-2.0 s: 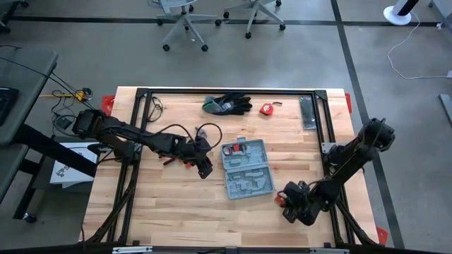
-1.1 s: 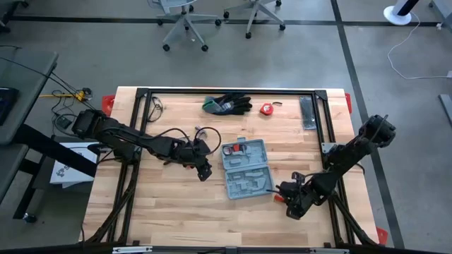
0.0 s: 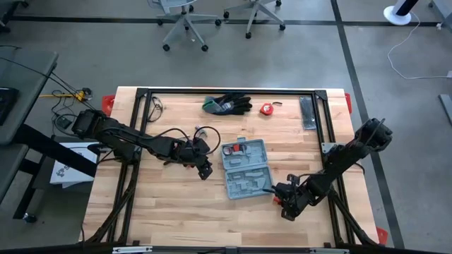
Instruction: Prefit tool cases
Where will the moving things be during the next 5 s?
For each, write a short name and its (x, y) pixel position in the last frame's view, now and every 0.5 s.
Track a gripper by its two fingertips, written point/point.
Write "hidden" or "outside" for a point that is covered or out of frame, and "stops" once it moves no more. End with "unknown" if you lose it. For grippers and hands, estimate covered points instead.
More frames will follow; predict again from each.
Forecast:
robot's right gripper: (279, 203)/(280, 197) (279, 204)/(280, 199) (278, 202)/(279, 197) (278, 204)/(279, 199) (280, 205)/(281, 199) (280, 204)/(281, 199) (281, 202)/(281, 197) (280, 202)/(280, 199) (279, 199)/(279, 199) (278, 192)/(279, 191) (276, 184)/(276, 184)

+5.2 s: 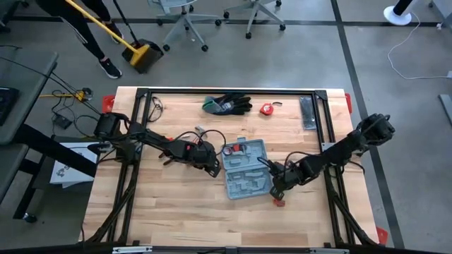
robot's left gripper: (212, 162)/(215, 163) (219, 155)/(221, 157) (211, 152)/(213, 153) (213, 159)/(214, 161) (212, 165)/(213, 167) (211, 171)/(213, 173) stops
robot's right gripper: (273, 184)/(273, 184) (266, 183)/(266, 183) (271, 177)/(272, 177) (272, 176)/(274, 170) (279, 191)/(280, 183) (281, 207)/(281, 199) (280, 208)/(280, 200) (278, 205)/(278, 197) (278, 203)/(279, 196) (278, 200)/(279, 196) (278, 196)/(279, 195)

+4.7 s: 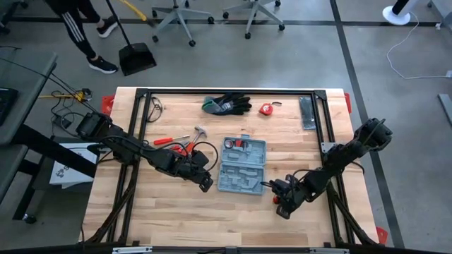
small red tool holder: (278, 200) (280, 196) (281, 195) (280, 195) (280, 195) (280, 195) (281, 195) (280, 193) (273, 188) (256, 181) (252, 180)
robot's right gripper: (278, 199)/(278, 197) (279, 194)/(280, 193) (277, 190)/(277, 190) (282, 199)/(283, 190) (280, 203)/(281, 191) (278, 196)/(279, 186) (280, 192)/(281, 188) (281, 192)/(282, 189) (269, 187)/(270, 184) (250, 183)/(250, 180) (241, 180)/(241, 176)

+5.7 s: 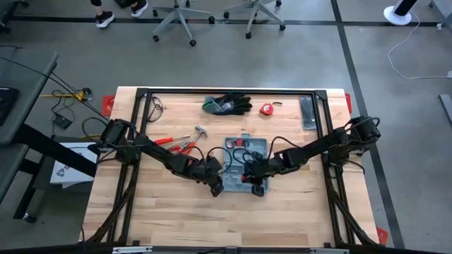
robot's left gripper: (221, 178)/(223, 179) (222, 177)/(223, 179) (221, 178)/(222, 180) (221, 179)/(222, 181) (221, 179)/(222, 181) (223, 181)/(225, 183) (240, 184)/(240, 184) (244, 183)/(244, 183) stops
robot's right gripper: (243, 180)/(243, 177) (242, 184)/(242, 180) (245, 183)/(245, 180) (245, 189)/(245, 181) (246, 190)/(246, 182) (252, 184)/(253, 176) (255, 183)/(255, 182) (255, 181)/(255, 181) (254, 184)/(254, 184) stops

